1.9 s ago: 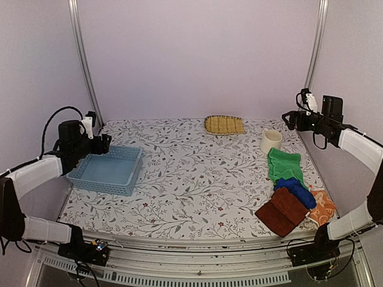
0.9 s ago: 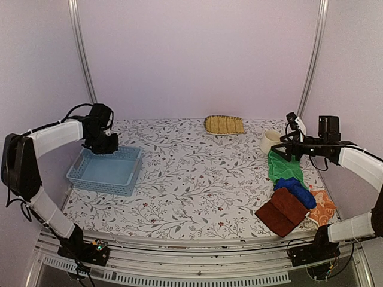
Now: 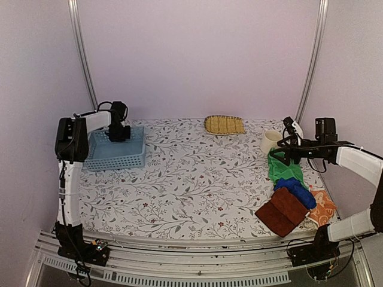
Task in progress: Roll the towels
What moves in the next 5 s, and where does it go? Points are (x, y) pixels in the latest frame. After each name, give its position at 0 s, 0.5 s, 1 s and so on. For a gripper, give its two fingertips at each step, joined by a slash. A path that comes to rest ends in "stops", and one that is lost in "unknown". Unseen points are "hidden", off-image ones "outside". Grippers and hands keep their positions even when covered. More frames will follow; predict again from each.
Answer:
light blue plastic basket: (116, 149) (120, 141) stops
green towel: (285, 167) (285, 167) (285, 167) (285, 167) (285, 167) (285, 164) (286, 154) (277, 137) (210, 128) (195, 199) (194, 211)
robot's left gripper: (123, 140)/(123, 140) (123, 133)/(123, 133) (169, 128)/(179, 131) (208, 181)/(215, 187) (213, 183)/(221, 188) (212, 182)/(220, 187) (211, 182)/(219, 187) (183, 171)/(193, 174) (156, 163)/(167, 164) (145, 168)/(155, 168) (174, 201)/(181, 204)
robot's right gripper: (271, 153)/(278, 143) (272, 152)/(282, 143) (283, 159)/(291, 152) (287, 167)/(294, 162) (286, 168)/(295, 164) (287, 174)/(293, 172) (288, 173)/(289, 173) (273, 78)/(273, 78) (241, 39)/(241, 39) (254, 166)/(255, 158) (240, 154)/(242, 145)

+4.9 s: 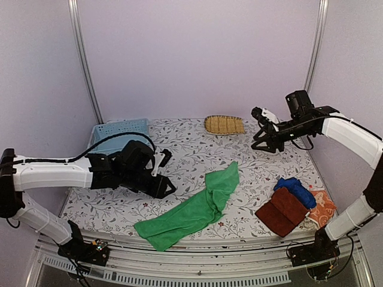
green towel: (194, 211) (194, 211) (192, 202) (190, 193) (198, 195) (202, 196) (200, 194) (192, 185) (192, 170) (194, 190) (194, 190)
robot's left gripper: (167, 188)/(175, 191) (175, 223)/(183, 229) (169, 228)/(172, 231) (166, 205)/(166, 205) (155, 175)/(155, 175) (154, 180)/(155, 180) (154, 167)/(154, 167) (153, 150)/(154, 150) (149, 164)/(150, 164) (151, 189)/(152, 189) (153, 197)/(153, 197)
robot's right gripper: (252, 148)/(254, 140) (220, 183)/(223, 174) (216, 197)/(219, 187) (215, 177)/(216, 177) (246, 175)/(246, 173) (247, 193)/(245, 185) (226, 178)/(230, 171) (225, 164)/(226, 164) (238, 189)/(239, 187) (236, 170)/(238, 165) (235, 182)/(238, 177)

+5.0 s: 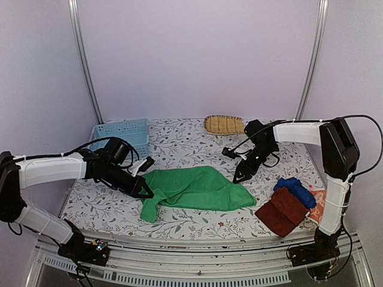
green towel: (194, 190) (194, 190) (195, 187) (196, 184) (196, 184) (196, 184) (196, 184) (200, 182) (195, 157) (184, 132) (183, 155)
robot's left gripper: (153, 196)/(153, 196) (153, 197)/(153, 197) (154, 195)/(154, 195) (156, 177)/(166, 181) (163, 201)/(168, 205) (165, 207)/(173, 213) (160, 211)/(166, 215) (158, 206)/(158, 206) (132, 143)/(132, 143) (108, 108)/(108, 108) (87, 116)/(87, 116)
robot's right gripper: (234, 182)/(238, 177) (236, 184)/(237, 183) (249, 158)/(249, 158) (252, 162)/(252, 162) (251, 162)/(252, 162) (251, 161)/(251, 161) (251, 161)/(251, 161) (250, 161)/(251, 161) (251, 117)/(251, 116) (260, 84)/(261, 84) (280, 104)/(280, 103)

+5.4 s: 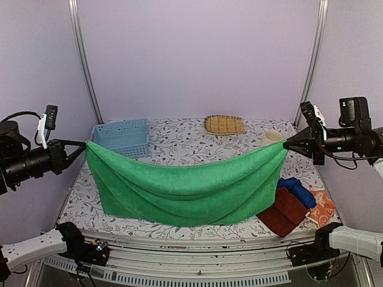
green towel: (186, 190) (178, 194) (176, 195) stops
robot's left gripper: (87, 145)/(87, 145) (115, 162)/(115, 162) (104, 154)/(115, 152) (129, 175)/(136, 174) (131, 182)/(138, 181) (131, 182)/(138, 181) (131, 184)/(138, 183) (132, 183)/(139, 182) (135, 172)/(142, 171) (131, 167)/(139, 166) (109, 168)/(118, 165)
robot's right gripper: (284, 144)/(284, 144) (249, 141)/(252, 140) (252, 140)/(257, 136) (252, 176)/(256, 170) (244, 196)/(247, 191) (239, 201)/(239, 197) (238, 193)/(237, 190) (231, 179)/(232, 178) (233, 177)/(235, 176) (239, 182)/(241, 179) (236, 162)/(240, 158)

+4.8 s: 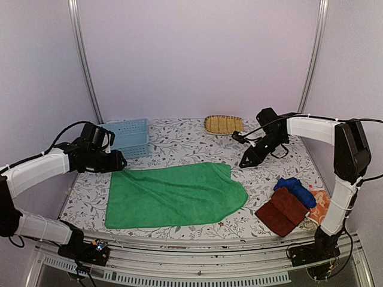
green towel: (175, 196) (175, 196) (175, 196) (175, 193) (175, 173) (175, 154) (171, 146) (176, 169) (180, 188) stops
robot's left gripper: (116, 165)/(126, 164) (107, 174)/(115, 172) (106, 172)/(115, 170) (111, 173)/(117, 172) (114, 171)/(114, 171) (103, 133)/(103, 133) (82, 123)/(82, 123) (102, 151)/(102, 151) (104, 165)/(113, 162) (120, 178)/(120, 178) (124, 212)/(124, 212)
robot's right gripper: (240, 167)/(243, 163) (229, 167)/(233, 163) (228, 172)/(233, 167) (229, 166)/(230, 165) (234, 161)/(234, 160) (244, 123)/(245, 122) (267, 127)/(268, 126) (258, 139)/(258, 138) (235, 138)/(241, 133) (250, 158)/(254, 153) (252, 189)/(253, 186)

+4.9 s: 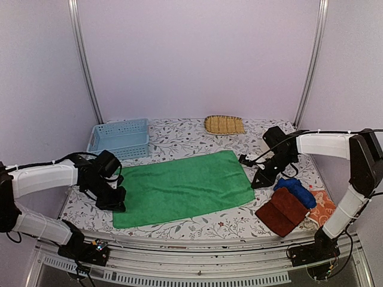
robot's left gripper: (125, 210)/(125, 210) (122, 220)/(122, 220) (121, 224)/(121, 224) (115, 180)/(125, 176) (109, 169)/(117, 164) (110, 169)/(117, 165) (110, 171)/(117, 167) (111, 171)/(118, 167) stops
robot's right gripper: (252, 187)/(254, 184) (253, 197)/(254, 195) (261, 201)/(262, 198) (249, 155)/(252, 151) (236, 153)/(241, 150) (236, 155)/(241, 154) (232, 155)/(236, 154) (232, 150)/(233, 150) (232, 152)/(236, 151) (233, 154)/(237, 154) (232, 150)/(233, 150)

